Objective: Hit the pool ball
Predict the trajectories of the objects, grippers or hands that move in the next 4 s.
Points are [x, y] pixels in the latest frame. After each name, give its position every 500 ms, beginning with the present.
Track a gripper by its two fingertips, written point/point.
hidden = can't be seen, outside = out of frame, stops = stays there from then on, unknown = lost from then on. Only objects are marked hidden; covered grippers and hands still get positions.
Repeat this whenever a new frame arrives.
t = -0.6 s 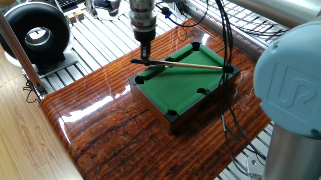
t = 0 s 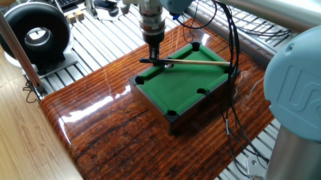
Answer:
wooden pool cue with black handle: [186, 62] [185, 63] [184, 64] [184, 66] stops
gripper: [156, 62]/[156, 61] [156, 63]/[156, 61] [154, 65]/[155, 61] [153, 68]/[154, 60] [154, 69]/[155, 59] [154, 69]/[155, 58] [150, 67]/[152, 57] [140, 55]/[140, 54] [128, 51]/[128, 50]

